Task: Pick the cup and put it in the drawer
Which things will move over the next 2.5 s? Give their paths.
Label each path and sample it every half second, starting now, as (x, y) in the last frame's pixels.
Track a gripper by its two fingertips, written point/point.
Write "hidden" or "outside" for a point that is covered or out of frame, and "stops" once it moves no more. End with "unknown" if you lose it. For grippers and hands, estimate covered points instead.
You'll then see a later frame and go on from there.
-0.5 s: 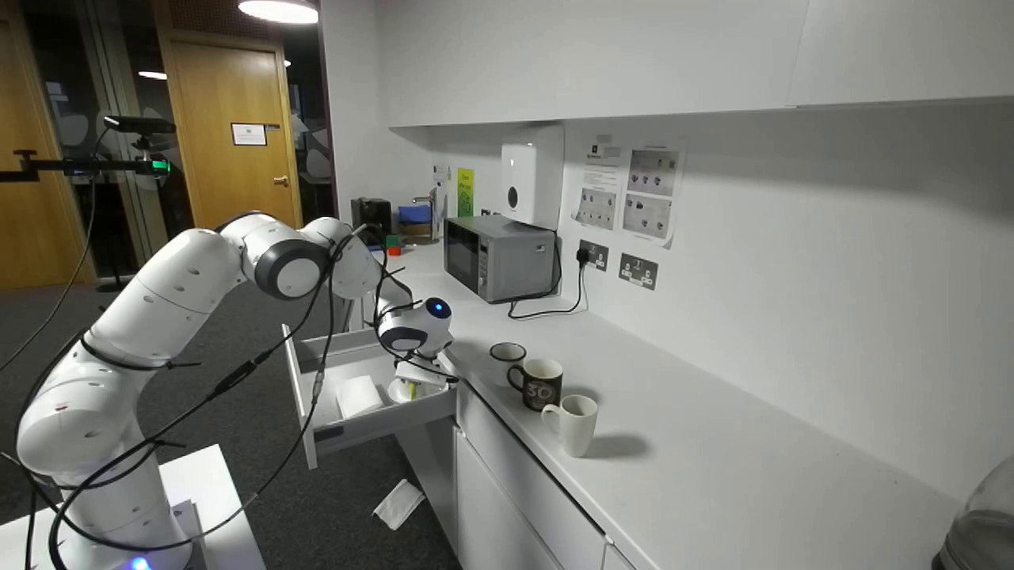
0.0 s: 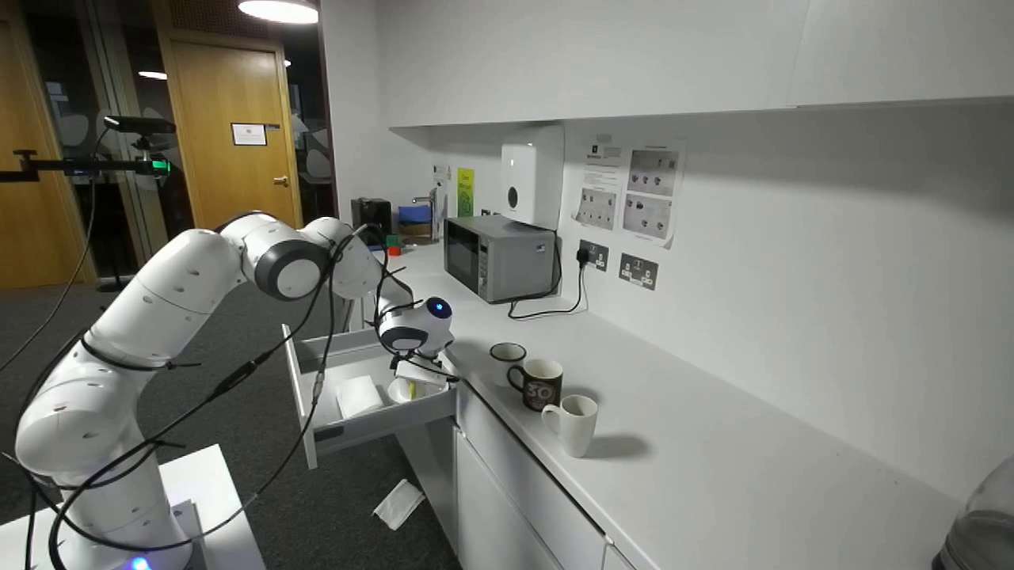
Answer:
gripper: (426, 382)/(399, 377) (431, 380)/(403, 374) (429, 378)/(401, 369) (421, 369)/(393, 356) (417, 379)/(390, 365) (405, 425)/(381, 412)

